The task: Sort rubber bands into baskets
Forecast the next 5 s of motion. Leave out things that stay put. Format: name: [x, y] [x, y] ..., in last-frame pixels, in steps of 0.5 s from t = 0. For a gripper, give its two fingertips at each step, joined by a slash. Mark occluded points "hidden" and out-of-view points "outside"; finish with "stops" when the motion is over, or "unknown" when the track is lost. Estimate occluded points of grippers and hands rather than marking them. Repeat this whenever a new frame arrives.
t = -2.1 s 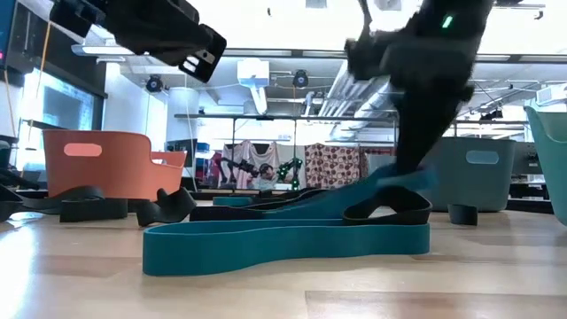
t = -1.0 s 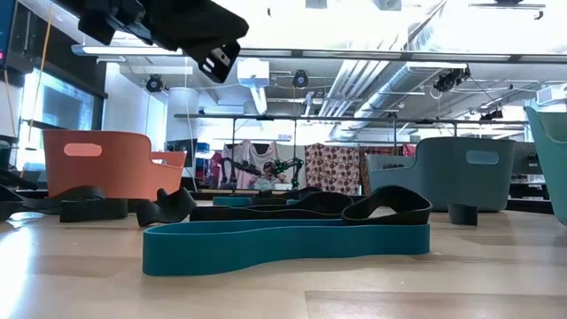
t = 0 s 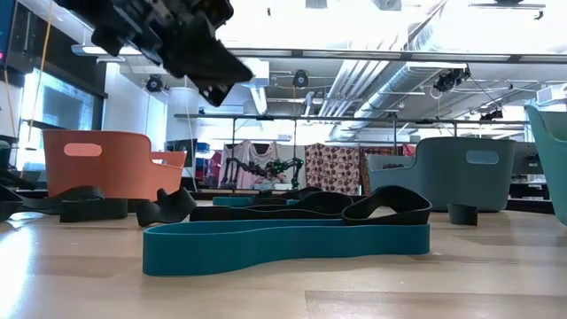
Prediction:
teal rubber band: [241, 202] [241, 202] [241, 202] [241, 202] [241, 202] [241, 202] [241, 202] [241, 202] [240, 195] [246, 177] [259, 164]
robot's left gripper: [249, 78]/[249, 78] [244, 115]/[244, 115] [234, 125]/[234, 125] [222, 144]/[222, 144] [222, 172]/[222, 172] [219, 194]/[218, 196] [226, 195]/[224, 198] [218, 206]/[216, 207] [223, 187]/[223, 187] [244, 164]/[244, 163] [267, 137]/[267, 137]
robot's right gripper: outside [564, 61]/[563, 62] [403, 71]/[403, 71] [327, 111]/[327, 111] [328, 99]/[328, 99] [340, 88]/[340, 88] [341, 86]/[341, 86] [343, 90]/[343, 90] [352, 96]/[352, 96] [323, 130]/[329, 131] [287, 134]/[295, 124]

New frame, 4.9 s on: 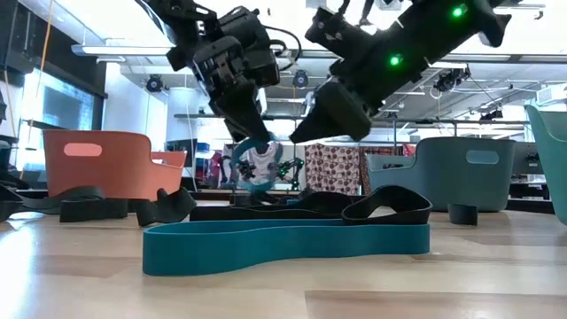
teal rubber band: [257, 165] [269, 162] [285, 151] [320, 105] hidden hidden hidden hidden hidden hidden hidden
robot's left gripper: [266, 140]/[266, 140] [274, 128]/[274, 128] [279, 115]/[279, 114] [292, 110]/[284, 97] [308, 104]/[298, 89] [303, 105]/[289, 91] [302, 105]/[287, 92] [304, 103]/[288, 90] [289, 99]/[268, 84] [252, 91]/[230, 77] [215, 88]/[193, 74]
robot's right gripper: [293, 139]/[301, 129] [285, 133]/[293, 122] [287, 127]/[291, 122] [312, 77]/[312, 77] [405, 13]/[405, 13] outside outside outside [564, 28]/[546, 56] [417, 112]/[409, 127] [393, 206]/[387, 209]

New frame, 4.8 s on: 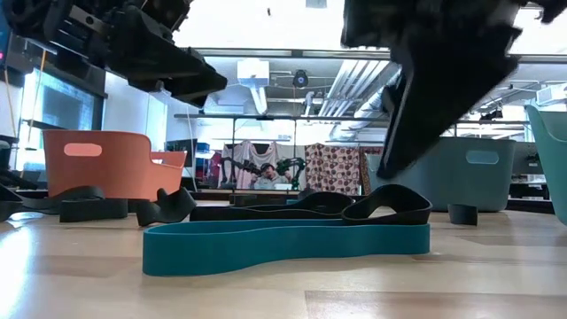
black rubber band: [387, 208] [386, 189] [306, 154] [266, 180] [261, 195] [264, 204] stops
teal rubber band: [286, 245] [286, 245] [286, 245] [286, 245] [286, 245] [286, 245] [286, 245] [286, 245] [302, 237] [394, 190] [520, 131]
robot's left gripper: [223, 82]/[201, 68] [211, 93]/[188, 80] [216, 92]/[195, 80] [217, 88]/[197, 76] [217, 88]/[197, 76] [216, 92]/[196, 80] [218, 88]/[199, 77] [217, 91]/[197, 79] [219, 92]/[201, 81] [218, 98]/[200, 87] [218, 98]/[200, 88]
robot's right gripper: [390, 171]/[383, 178] [376, 206]/[376, 206] [303, 166]/[303, 166] [262, 191]/[262, 191] [259, 192]/[263, 192] [285, 149]/[288, 150] [381, 129]/[381, 133] [379, 217]/[379, 218] [391, 241]/[391, 241] [433, 149]/[433, 149] [514, 52]/[514, 52]

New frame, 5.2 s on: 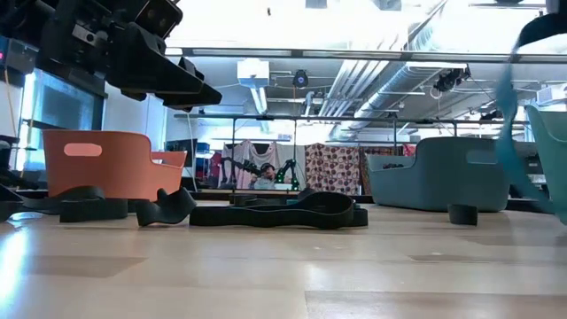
teal rubber band: [299, 202] [299, 202] [299, 202] [299, 202] [299, 202] [299, 202] [299, 202] [299, 202] [299, 202] [299, 202] [311, 195]
robot's left gripper: [218, 97]/[200, 88] [218, 97]/[200, 87] [218, 97]/[200, 87] [218, 97]/[200, 87] [218, 97]/[200, 87] [218, 98]/[201, 87] [220, 100]/[205, 89] [225, 104]/[211, 93] stops
robot's right gripper: outside outside outside outside outside outside [497, 70]/[497, 70] [359, 88]/[359, 88] [322, 164]/[322, 164] [313, 180]/[324, 181] [316, 205]/[329, 203]

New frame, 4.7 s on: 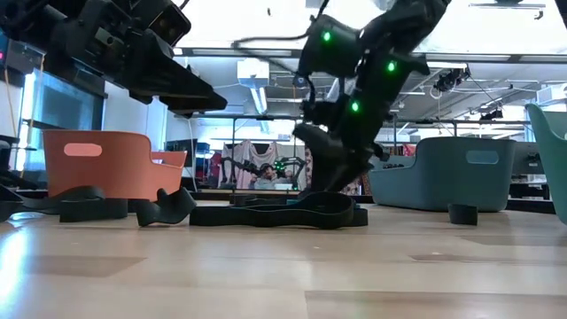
teal rubber band: [299, 202] [319, 190] [339, 178] [436, 71] hidden hidden hidden hidden hidden hidden hidden
robot's left gripper: [225, 104]/[211, 93] [224, 104]/[211, 93] [224, 104]/[211, 94] [225, 110]/[213, 101] [226, 111]/[215, 102] [227, 111]/[217, 102] [227, 111]/[217, 102] [227, 111]/[217, 101] [219, 117]/[216, 113] [184, 146]/[180, 146] [180, 184]/[161, 193]
robot's right gripper: [313, 197]/[328, 196] [319, 211]/[327, 210] [331, 186]/[331, 186] [409, 78]/[409, 78] outside outside outside [485, 31]/[486, 35] [335, 111]/[335, 111] [311, 109]/[311, 109] [313, 105]/[313, 105]

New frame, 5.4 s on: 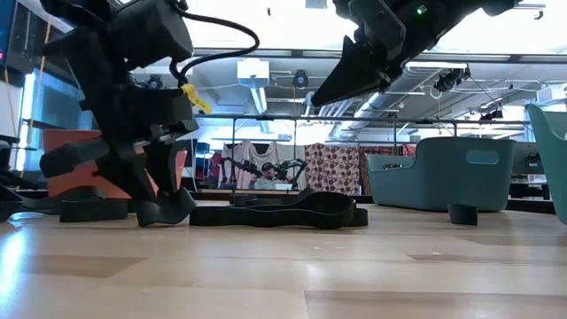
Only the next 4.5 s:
small black rubber band: [165, 201] [175, 183] [163, 142] [153, 106] hidden hidden hidden hidden hidden hidden
robot's left gripper: [174, 202]/[160, 210] [200, 159]/[200, 159] [189, 76]/[189, 76] [157, 112]/[157, 112] [150, 153]/[150, 153] [131, 164]/[131, 164] [127, 182]/[127, 183] [130, 177]/[128, 179] [136, 138]/[134, 141] [130, 107]/[123, 105]

